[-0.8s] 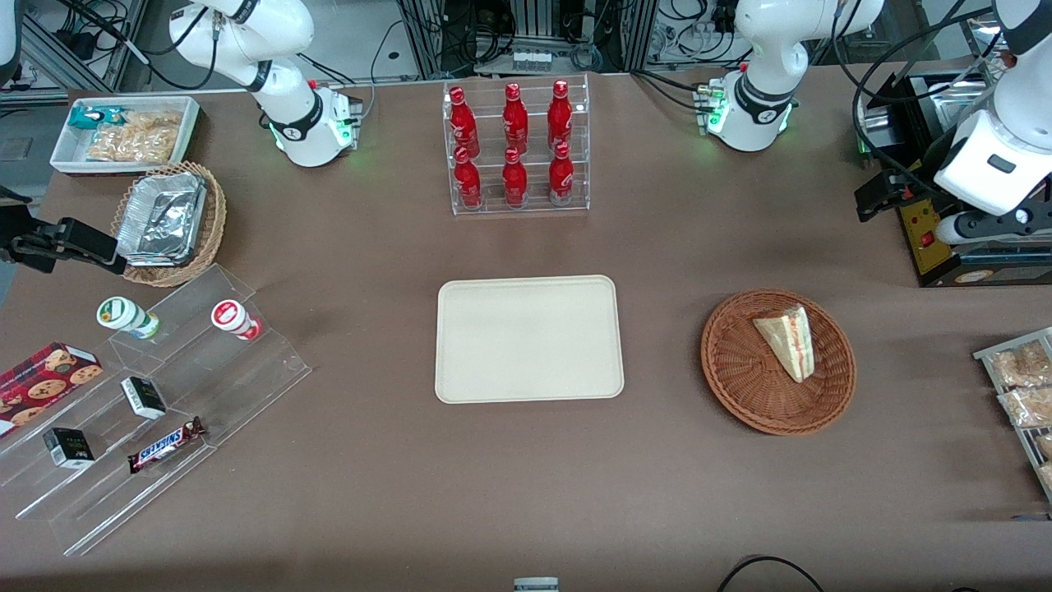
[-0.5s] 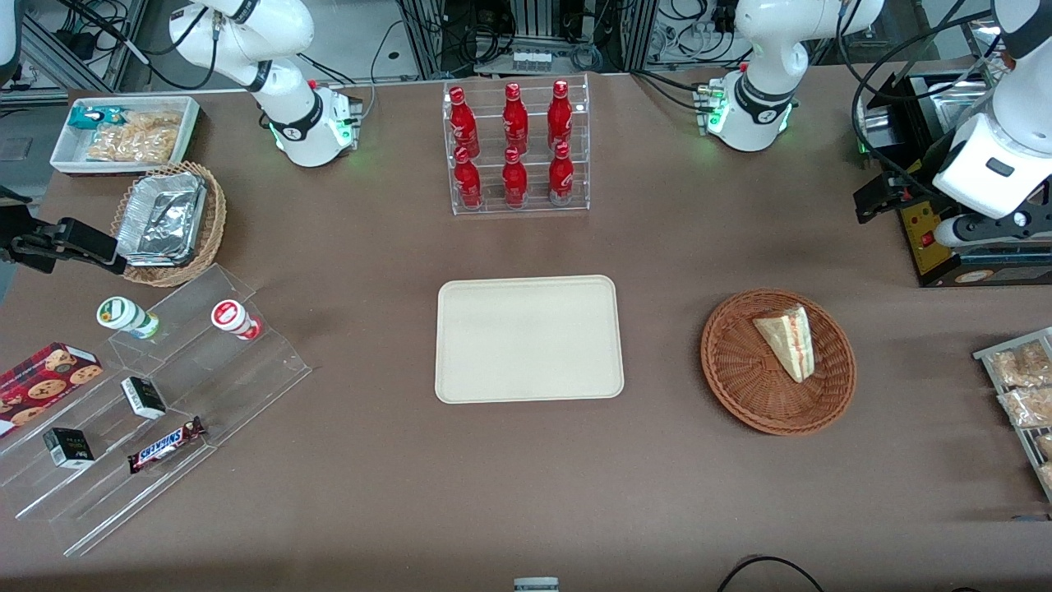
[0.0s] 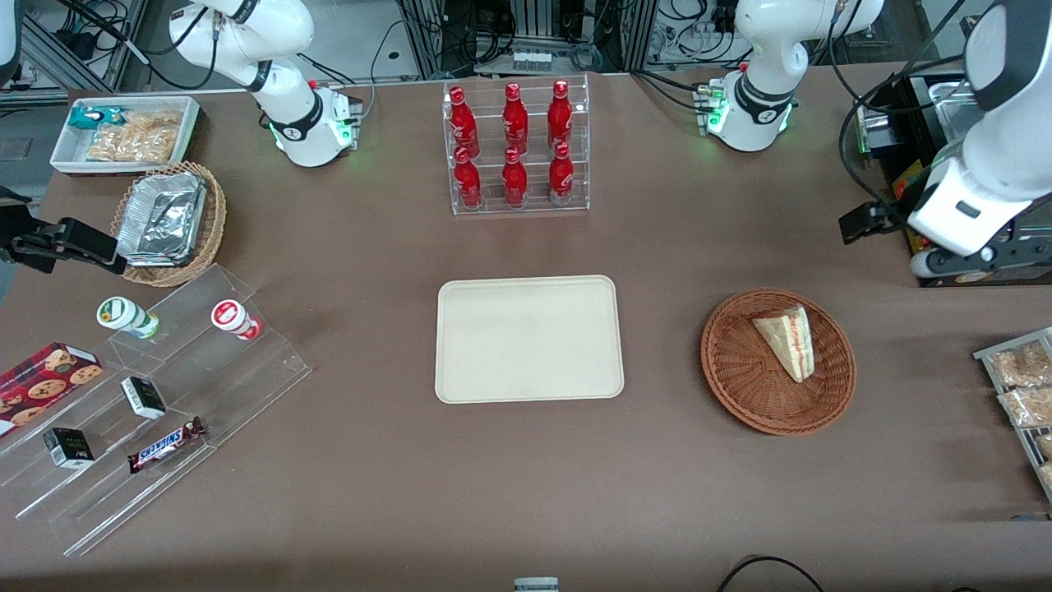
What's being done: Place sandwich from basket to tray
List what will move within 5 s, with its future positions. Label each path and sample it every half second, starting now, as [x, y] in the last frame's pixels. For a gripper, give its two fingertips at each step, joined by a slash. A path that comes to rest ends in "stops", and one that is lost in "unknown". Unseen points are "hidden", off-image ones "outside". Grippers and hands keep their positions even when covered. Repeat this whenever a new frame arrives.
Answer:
wrapped triangular sandwich: [787, 340] [787, 340] [787, 340] [788, 342] [791, 347] [781, 348] [751, 346] [721, 344] [659, 338] [574, 329] [531, 321]
gripper: [849, 238]/[912, 229] [816, 262]/[869, 253] [786, 295]/[829, 279] [776, 317]/[815, 299] [772, 327]/[796, 313] [780, 326]/[790, 320] [796, 333]/[800, 331] [756, 321]/[761, 319] [629, 293]/[634, 292] [555, 294]/[560, 293] [527, 288]/[531, 287]

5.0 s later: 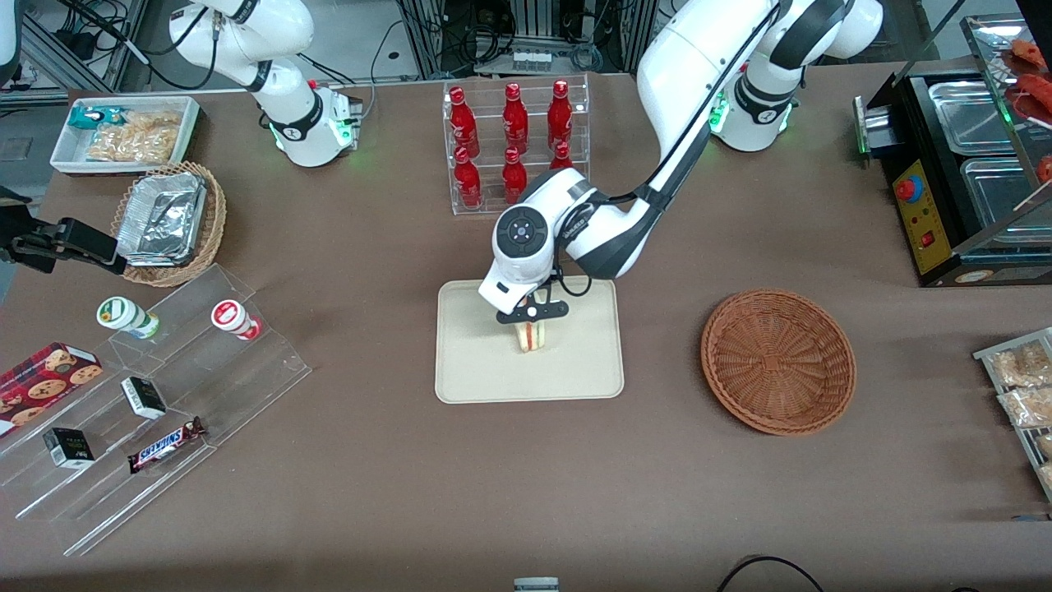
gripper: [526, 288]/[531, 287] [525, 292]/[532, 291] [522, 293]/[538, 291] [508, 294]/[550, 289] [513, 316]/[558, 311] [577, 327]/[629, 313] [739, 305]/[799, 287] [887, 257]/[953, 241] [876, 208]/[944, 195] [871, 224]/[937, 211] [859, 252]/[923, 241]

